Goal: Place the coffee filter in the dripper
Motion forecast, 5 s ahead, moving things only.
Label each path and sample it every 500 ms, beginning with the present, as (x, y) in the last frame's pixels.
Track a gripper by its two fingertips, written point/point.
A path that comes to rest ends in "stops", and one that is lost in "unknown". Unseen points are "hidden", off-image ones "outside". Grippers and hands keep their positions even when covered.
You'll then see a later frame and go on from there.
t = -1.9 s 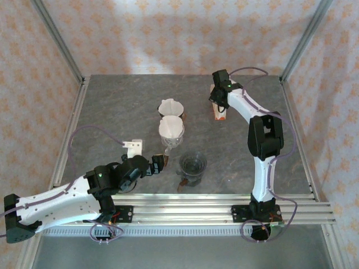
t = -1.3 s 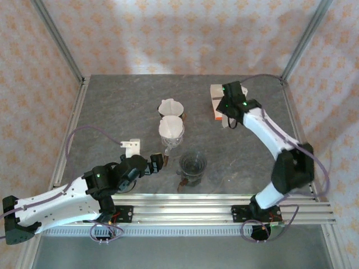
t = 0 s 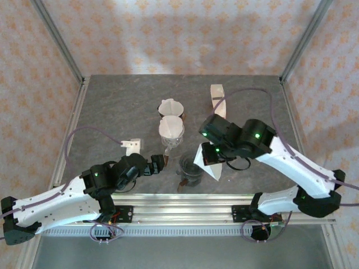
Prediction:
white paper coffee filter: (208, 163) (201, 163) (194, 164) (194, 164) (192, 161) stops
robot's left gripper: (141, 157)/(161, 156) (143, 157)/(162, 156) (143, 157)/(163, 157) (145, 157)/(164, 157) (168, 152)/(187, 157) (169, 154)/(189, 160) (165, 156)/(182, 160) (166, 157)/(184, 161) (166, 157)/(184, 161) (163, 153)/(184, 157) (165, 157)/(182, 161)
robot's right gripper: (207, 156)/(207, 156) (193, 155)/(193, 155) (186, 158)/(186, 158) (182, 157)/(191, 155) (199, 157)/(212, 155) (200, 159)/(214, 157) (203, 160)/(217, 159) (204, 158)/(219, 157) (204, 162)/(218, 161) stops

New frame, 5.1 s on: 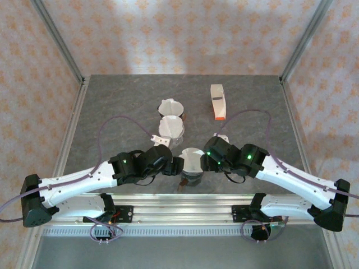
robot's left gripper: (164, 158)/(181, 161) (163, 158)/(180, 161) (164, 158)/(181, 161) (165, 158)/(182, 162) (166, 159)/(183, 162) (166, 159)/(183, 162) (166, 159)/(183, 162) (163, 157)/(183, 160) (140, 141)/(161, 141) (107, 131)/(128, 122) (100, 127)/(121, 121)
robot's right gripper: (205, 162)/(218, 161) (195, 156)/(211, 155) (195, 160)/(211, 158) (194, 163)/(210, 159) (194, 161)/(210, 158) (201, 160)/(217, 158) (202, 159)/(218, 157) (202, 157)/(218, 156) (204, 149)/(220, 148) (219, 147)/(236, 148) (223, 149)/(240, 150)

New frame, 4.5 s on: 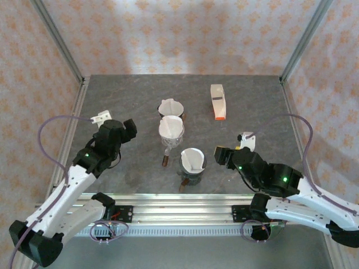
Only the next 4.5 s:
robot's left gripper: (107, 130)/(128, 122) (100, 126)/(121, 121) stops
robot's right gripper: (219, 147)/(236, 148) (223, 149)/(240, 150) (225, 150)/(247, 152) (232, 136)/(254, 142) (255, 127)/(274, 135) (246, 126)/(265, 131) stops

